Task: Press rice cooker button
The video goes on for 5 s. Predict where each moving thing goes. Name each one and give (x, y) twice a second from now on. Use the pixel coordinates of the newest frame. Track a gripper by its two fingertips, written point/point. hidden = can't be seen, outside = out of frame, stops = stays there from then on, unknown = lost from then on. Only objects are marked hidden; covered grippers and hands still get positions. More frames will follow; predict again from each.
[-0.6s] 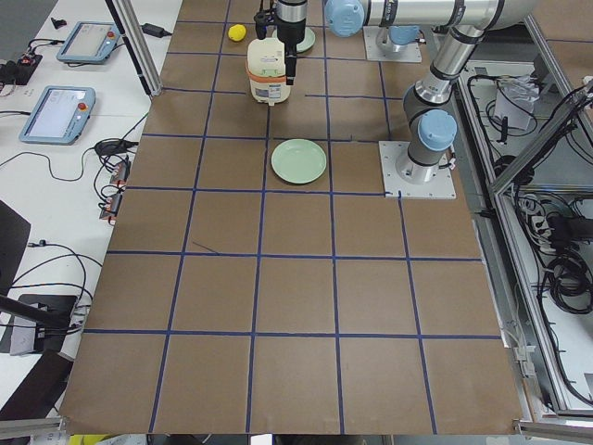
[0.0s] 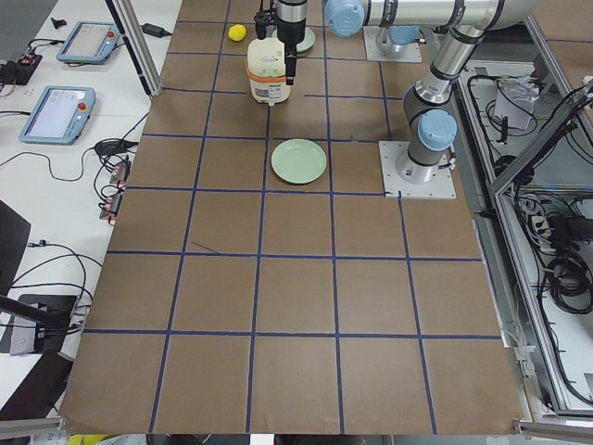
left gripper: (272, 29)/(272, 21) (272, 27)/(272, 23) (272, 25)/(272, 24) (272, 25)/(272, 24) (272, 25)/(272, 24) (271, 26)/(271, 25) (270, 27)/(270, 26) (268, 29)/(268, 28) (267, 32)/(267, 31) (266, 35)/(266, 34) (266, 39)/(266, 38)

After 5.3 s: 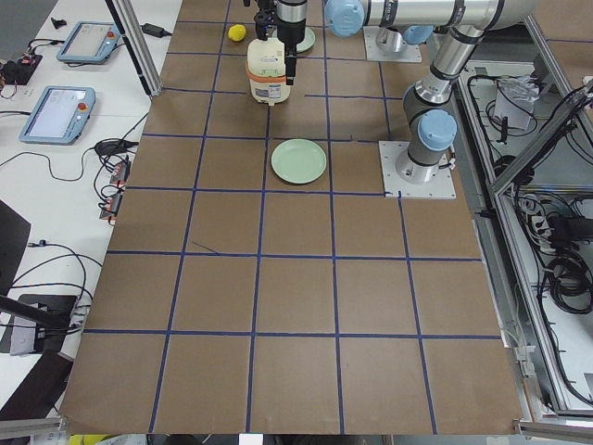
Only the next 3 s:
left gripper: (266, 41)/(266, 40) (266, 42)/(266, 41) (266, 36)/(266, 35) (268, 31)/(268, 30) (270, 26)/(270, 25) stops

